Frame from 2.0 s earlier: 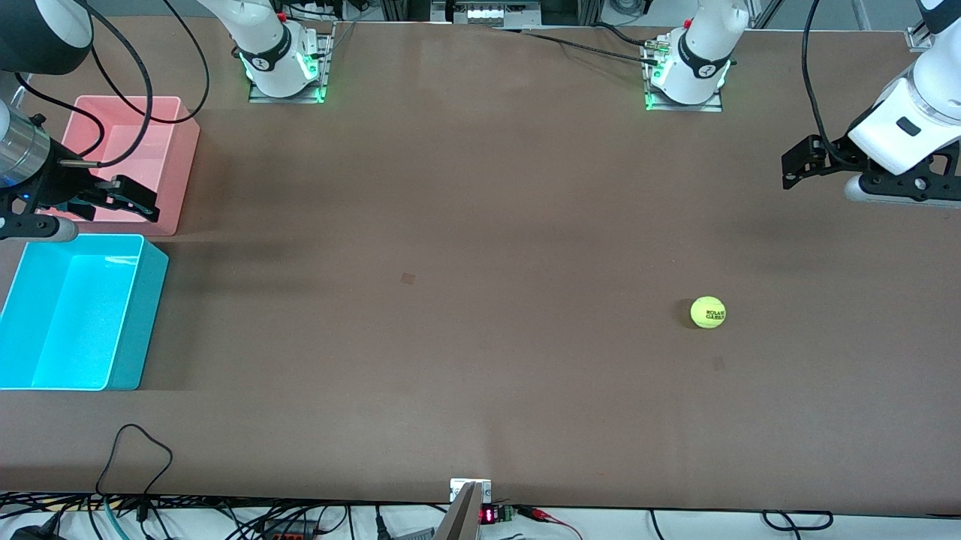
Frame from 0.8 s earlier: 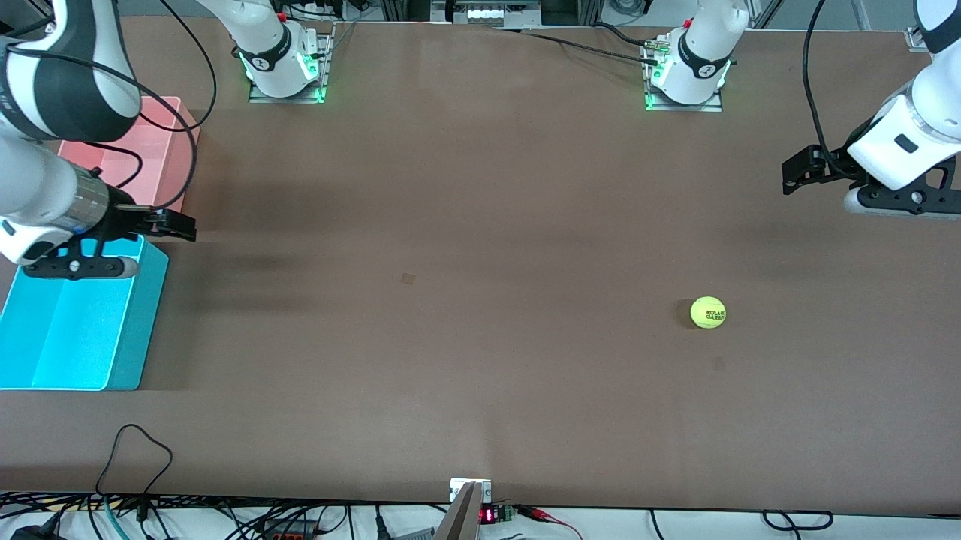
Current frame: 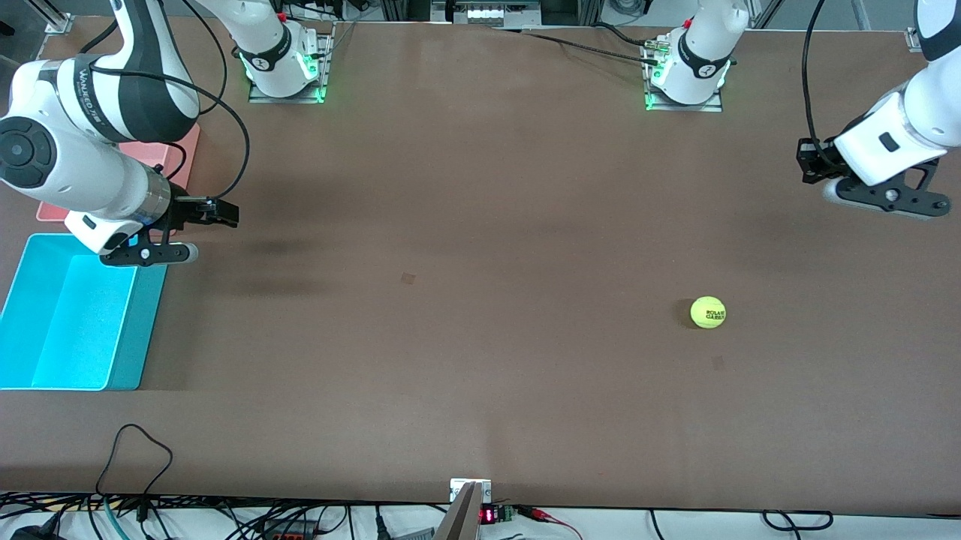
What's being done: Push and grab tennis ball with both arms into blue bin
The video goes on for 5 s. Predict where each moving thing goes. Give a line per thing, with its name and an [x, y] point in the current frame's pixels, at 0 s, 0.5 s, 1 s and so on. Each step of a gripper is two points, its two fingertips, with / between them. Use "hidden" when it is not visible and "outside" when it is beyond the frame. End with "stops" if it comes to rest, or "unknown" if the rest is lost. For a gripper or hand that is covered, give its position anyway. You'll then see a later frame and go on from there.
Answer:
yellow tennis ball: [707, 312] [707, 312] [707, 312] [707, 312] [707, 312] [707, 312] [615, 315] [511, 320] [420, 327] [353, 333] [317, 338]
robot's left gripper: [804, 177]/[811, 178] [812, 197]/[812, 197] [816, 285]/[816, 285] [777, 309]/[777, 310] [760, 310]/[760, 310] [731, 309]/[732, 309] [659, 313]/[659, 313] [689, 307]/[689, 307] [722, 312]/[722, 312] [747, 316]/[748, 316] [775, 294]/[778, 304]
robot's right gripper: [182, 225]/[231, 222] [185, 224]/[233, 221] [185, 224]/[234, 221] [185, 224]/[234, 221] [185, 223]/[234, 221] [184, 223]/[232, 221] [184, 223]/[232, 221] [185, 223]/[233, 221] [184, 224]/[232, 222] [178, 238]/[227, 236] [186, 274]/[233, 273]

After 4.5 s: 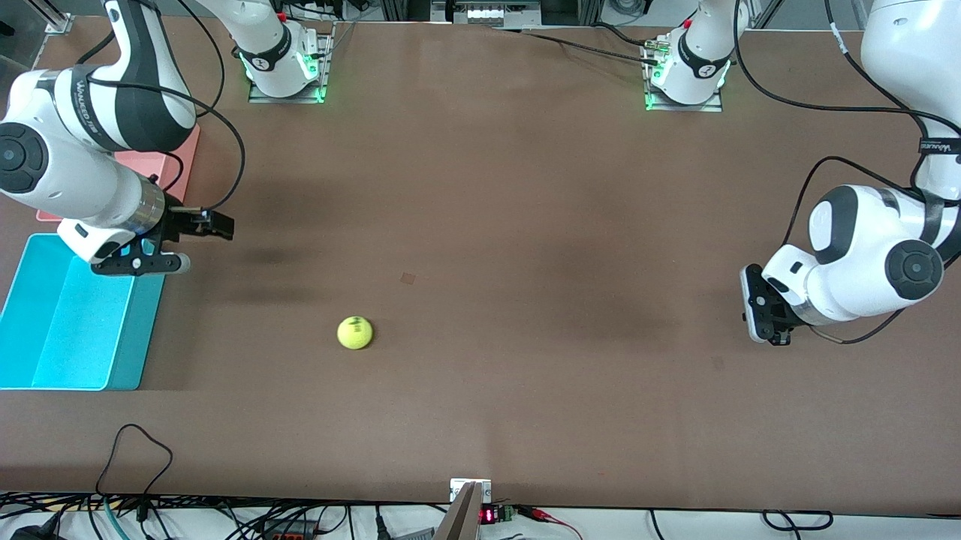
yellow tennis ball: [354, 333] [318, 338] [282, 343] [272, 345] [272, 345] [272, 345] [272, 345] [272, 345] [272, 345] [268, 348] [181, 331]
robot's left gripper: [747, 316]/[747, 316] [774, 296]/[777, 305] [782, 236]/[813, 269] [806, 213]/[858, 245] [818, 216]/[880, 227] [807, 189]/[869, 195] stops
robot's right gripper: [178, 237]/[227, 235] [186, 273]/[233, 271] [191, 313]/[236, 313] [206, 332]/[248, 331] [213, 348]/[256, 347] [236, 347]/[278, 343] [248, 344]/[288, 339] [251, 344]/[291, 339] [258, 345]/[287, 341] [256, 347]/[285, 344] [171, 336]/[203, 332]

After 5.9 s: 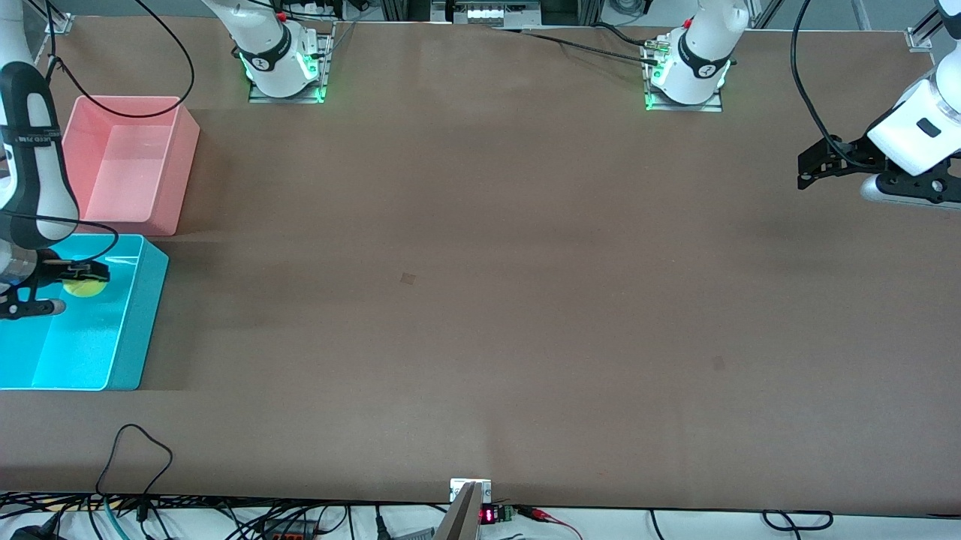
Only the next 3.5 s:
yellow tennis ball: [84, 278] [100, 273] [110, 272] stops
robot's right gripper: [75, 280]/[107, 277] [98, 271]/[126, 269] [96, 270]/[128, 268] [82, 275]/[124, 273] [37, 283]/[89, 277] [48, 245]/[112, 234] [76, 209]/[140, 201] [55, 205]/[120, 200]

